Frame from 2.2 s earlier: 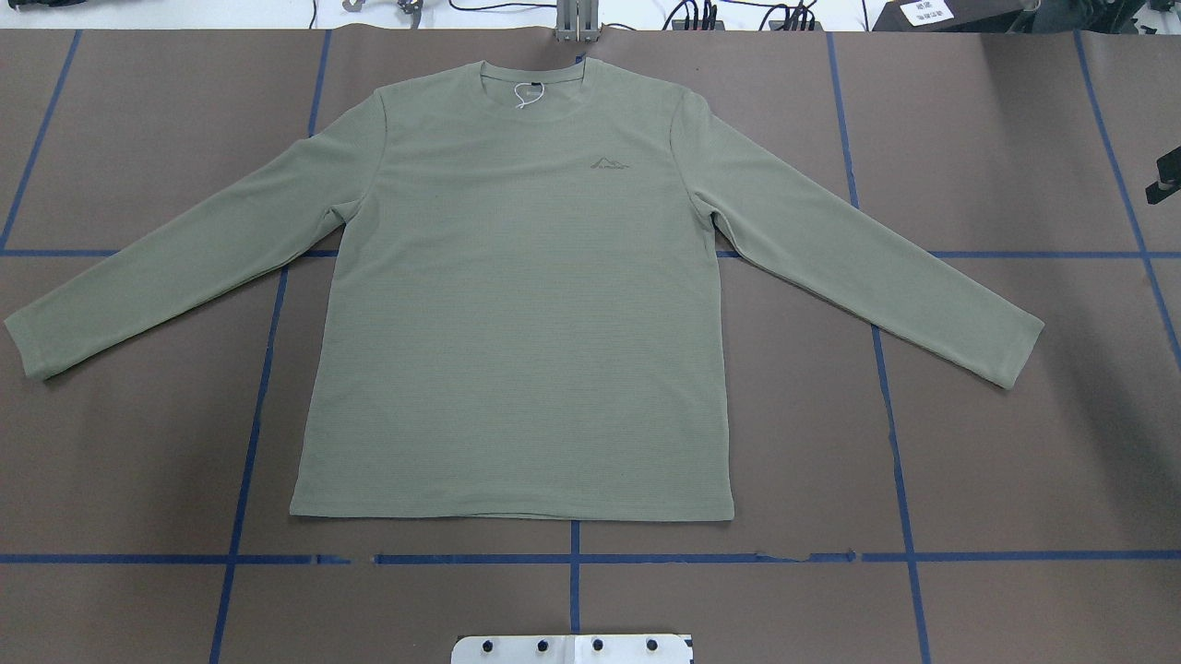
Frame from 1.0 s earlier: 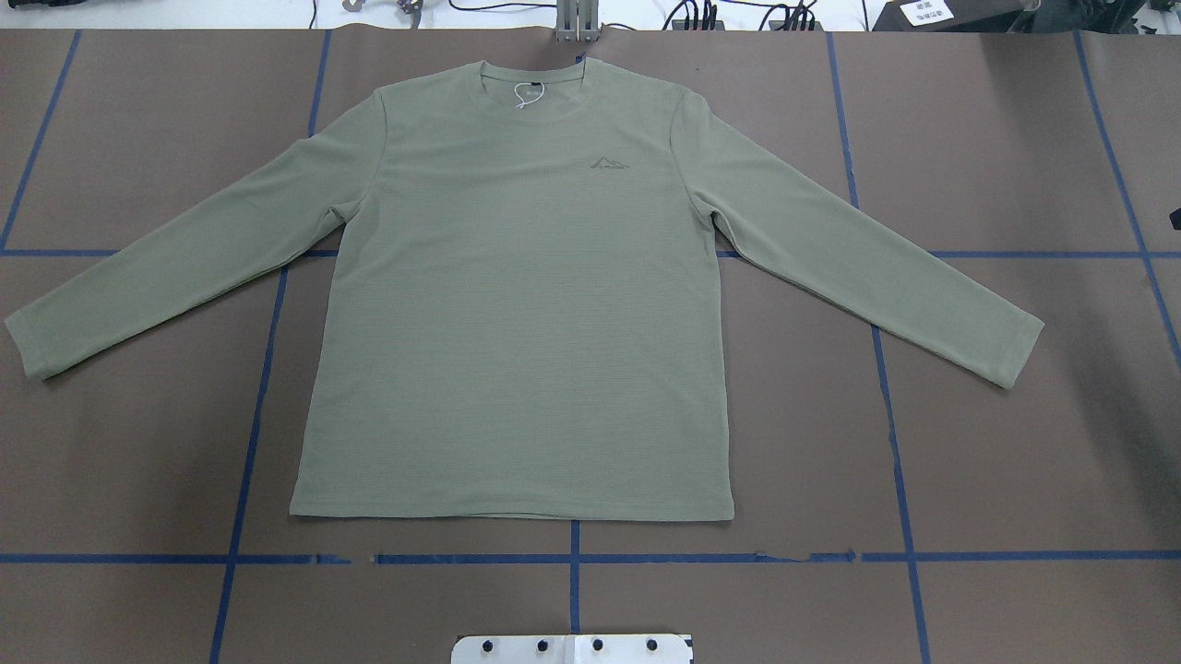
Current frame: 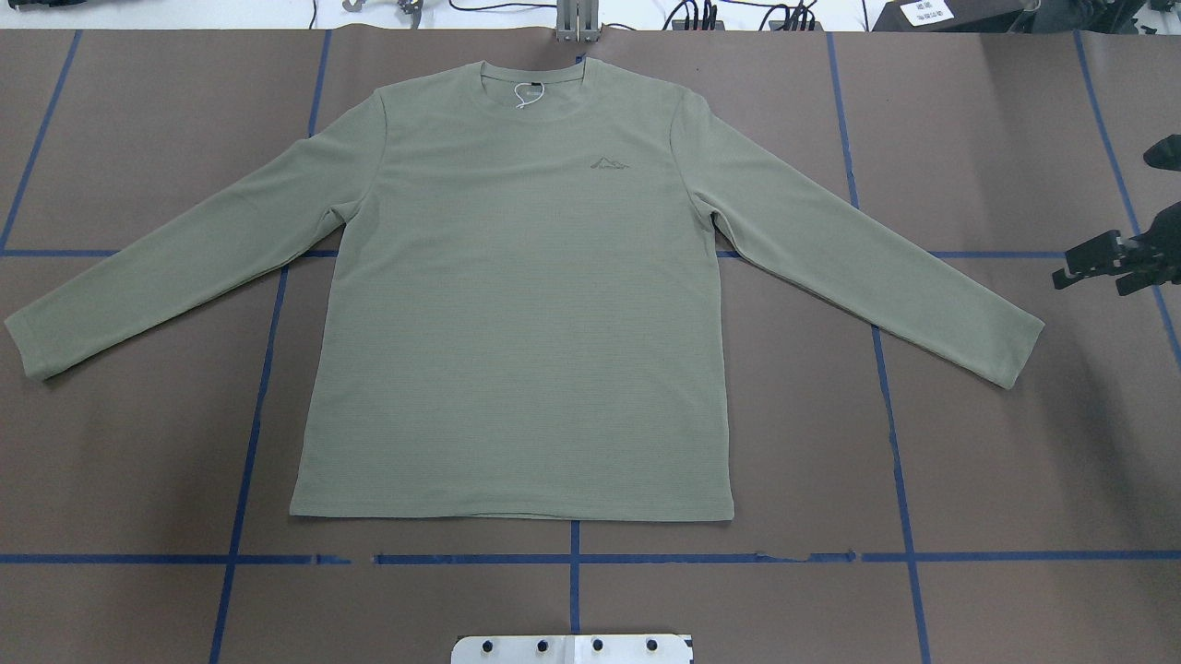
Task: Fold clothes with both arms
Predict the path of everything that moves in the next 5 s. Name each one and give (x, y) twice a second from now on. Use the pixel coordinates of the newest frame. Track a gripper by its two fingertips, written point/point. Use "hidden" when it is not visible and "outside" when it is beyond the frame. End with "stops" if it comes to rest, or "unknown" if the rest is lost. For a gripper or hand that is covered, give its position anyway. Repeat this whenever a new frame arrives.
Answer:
green long-sleeve shirt: (524, 290) (524, 290) (524, 290) (524, 290) (524, 290) (521, 290) (517, 290) (494, 290) (478, 291) stops
robot's right gripper: (1060, 282)/(1119, 287) (1010, 287)/(1069, 310) (1023, 305)/(1076, 329) (1018, 316)/(1059, 334) (1019, 320)/(1046, 332) (1021, 322)/(1022, 323) (934, 275)/(935, 276) (732, 167)/(733, 168) (515, 111)/(517, 112) (426, 117)/(428, 118) (395, 138)/(397, 140)

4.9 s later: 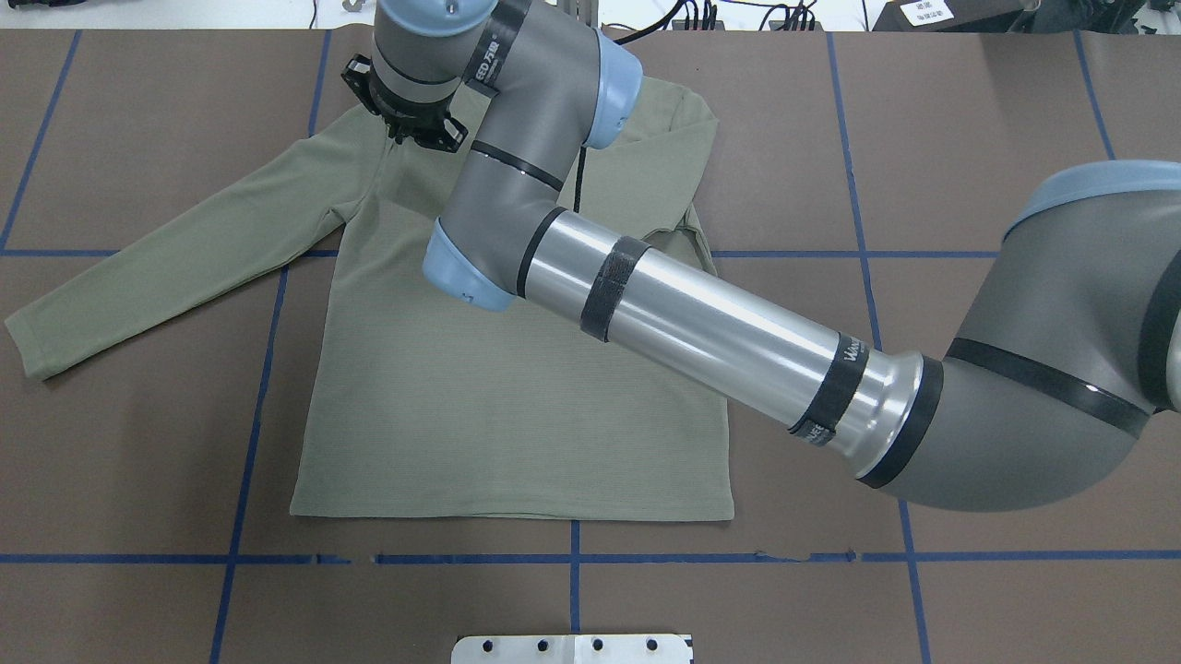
robot's left gripper: outside outside outside outside outside/(13, 269) outside/(38, 306) outside/(47, 324) (3, 328)/(46, 330) (4, 332)/(41, 334) (34, 327)/(35, 327) (84, 284)/(86, 284)
robot's right gripper: (399, 134)/(401, 135) (373, 142)/(393, 155) (343, 109)/(406, 151) (444, 67)/(502, 118) (590, 82)/(645, 138) (623, 96)/(677, 152) (665, 110)/(717, 166) (681, 115)/(732, 171) (678, 113)/(730, 169) (679, 110)/(730, 167) (714, 95)/(764, 153)

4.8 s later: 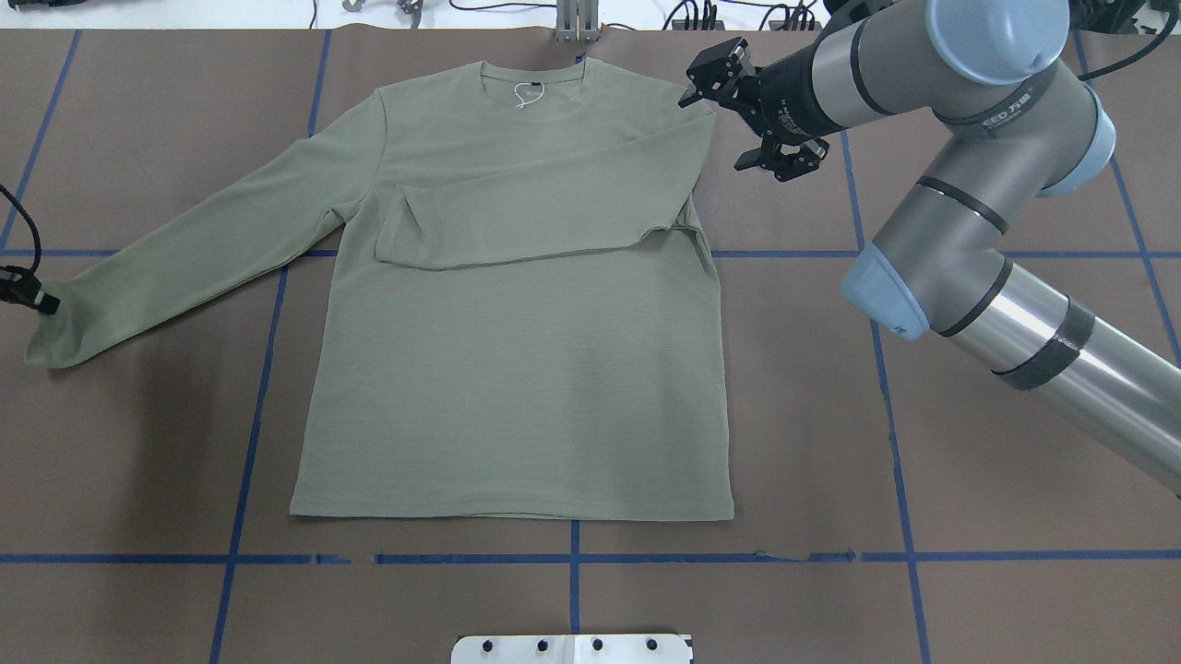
green long-sleeve shirt: (478, 293) (496, 294) (514, 295) (523, 298) stops
robot's left gripper: (56, 307)/(57, 307) (169, 221)/(170, 221) (427, 171)/(428, 170) (638, 139)/(640, 138) (706, 164)/(707, 163) (699, 179)/(715, 170) (646, 214)/(692, 189) (492, 233)/(536, 213) (409, 241)/(458, 225) (398, 242)/(447, 225) (397, 242)/(446, 226)
robot's right gripper: (688, 102)/(739, 160) (791, 111)/(841, 164) (907, 148)/(960, 194) (963, 154)/(1018, 195) (971, 160)/(1026, 201) (972, 162)/(1028, 202) (939, 166)/(994, 207) (801, 268)/(858, 311) (694, 434)/(756, 476) (693, 496)/(744, 537) (702, 485)/(749, 523)

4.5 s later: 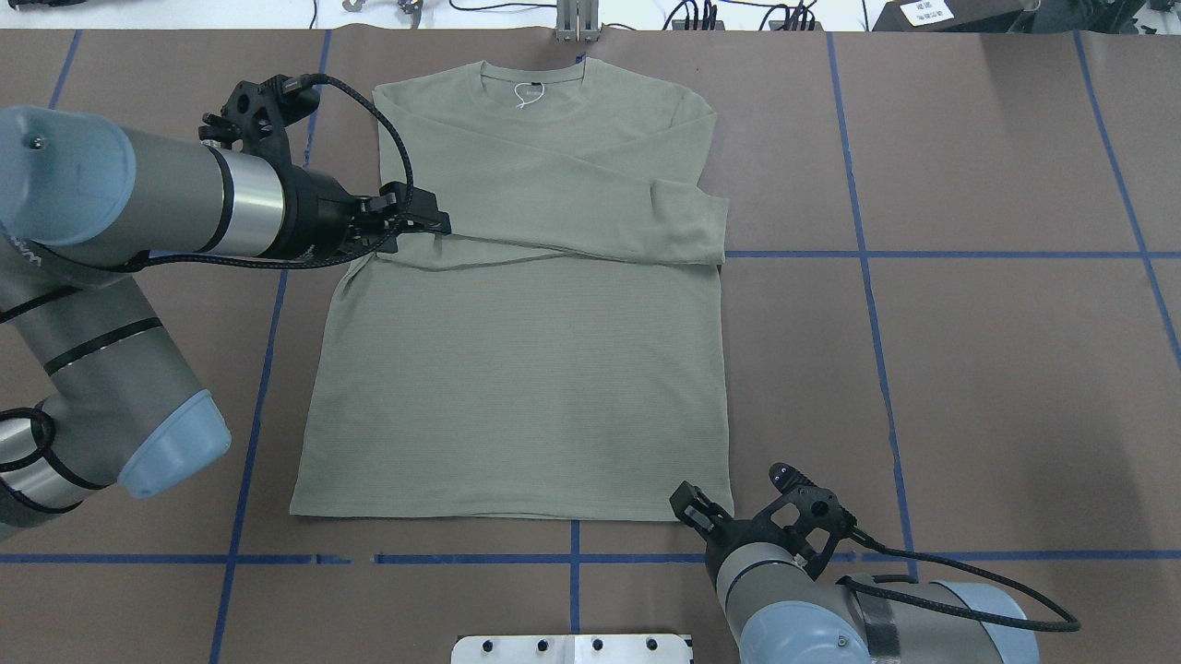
robot's left gripper: (398, 242)/(447, 226) (397, 242)/(446, 226) (396, 243)/(445, 226) (395, 243)/(444, 227) (395, 243)/(444, 227) (395, 243)/(444, 227) (396, 244)/(445, 227) (396, 245)/(446, 228) (396, 245)/(446, 228) (395, 246)/(445, 228) (361, 298)/(407, 272)
robot's right gripper: (693, 495)/(745, 536) (702, 484)/(749, 522) (698, 479)/(745, 517) (697, 474)/(744, 511) (698, 476)/(738, 508) (699, 478)/(735, 507) (698, 486)/(735, 515) (700, 489)/(738, 519) (710, 496)/(731, 512) (718, 504)/(720, 505) (728, 503)/(729, 504)

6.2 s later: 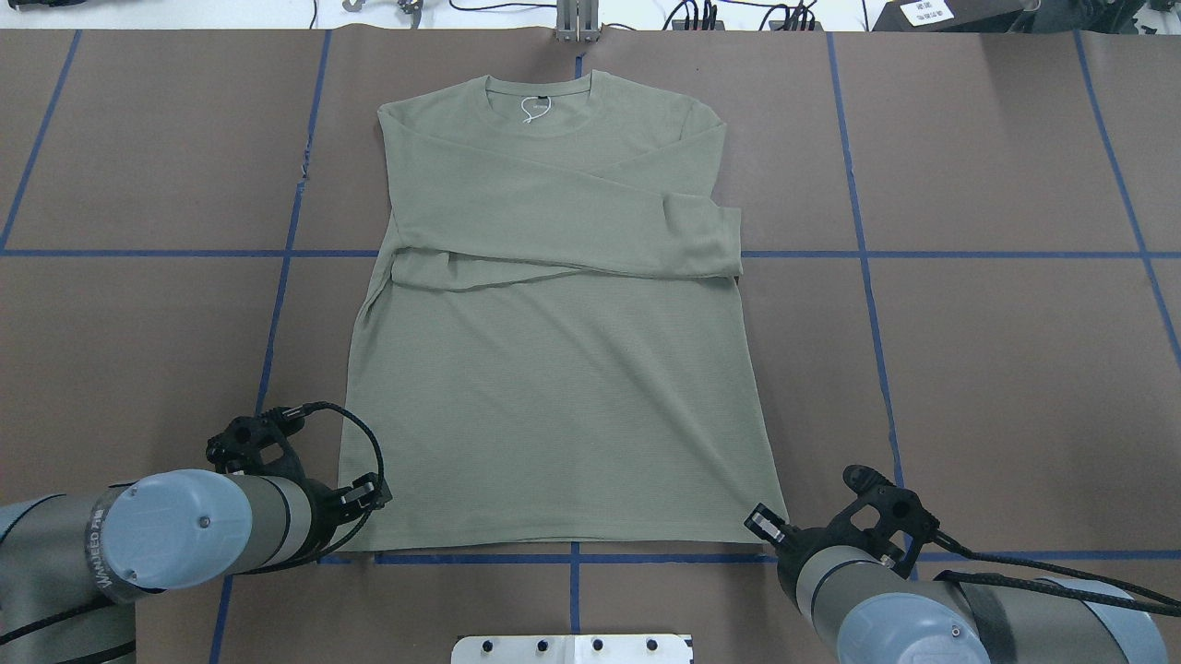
green long-sleeve shirt: (557, 321) (557, 321) (557, 321) (557, 321) (567, 342) (574, 351) (576, 337) (576, 311) (572, 274) (568, 259) (565, 250)
robot's left gripper: (326, 524)/(379, 499) (326, 541)/(375, 517) (328, 549)/(370, 528) (343, 540)/(345, 539) (357, 550)/(359, 549) (370, 626)/(372, 625) (381, 572)/(383, 571) (380, 344)/(382, 344) (372, 232)/(374, 231) (372, 205)/(373, 204) (367, 204)/(368, 204)
robot's right gripper: (778, 530)/(780, 531) (777, 530)/(779, 532) (777, 531)/(779, 532) (777, 530)/(779, 532) (777, 539)/(779, 540) (808, 589)/(810, 590) (807, 542)/(809, 543) (773, 387)/(775, 388) (766, 241)/(768, 242) (744, 171)/(746, 172) (736, 152)/(737, 153)

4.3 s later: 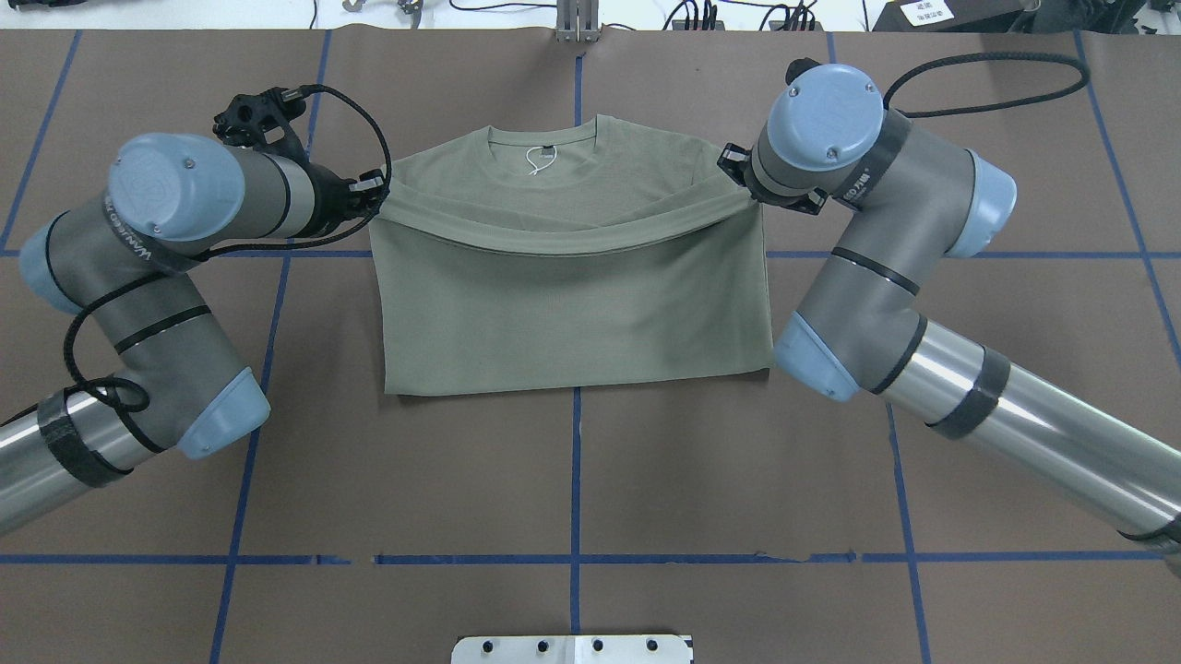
robot's left gripper: (371, 208)/(372, 208) (369, 205)/(371, 204) (364, 205)/(366, 205) (365, 193)/(366, 193) (350, 188)/(359, 186) (332, 182)/(360, 174) (330, 170)/(357, 161) (334, 160)/(361, 151) stops
robot's right gripper: (758, 194)/(759, 195) (735, 157)/(737, 158) (740, 148)/(742, 149) (740, 145)/(742, 145) (740, 147)/(742, 147) (730, 137)/(744, 144) (722, 156)/(749, 172) (731, 266)/(775, 298) (735, 293)/(777, 323) (749, 312)/(757, 318) (760, 350)/(763, 352)

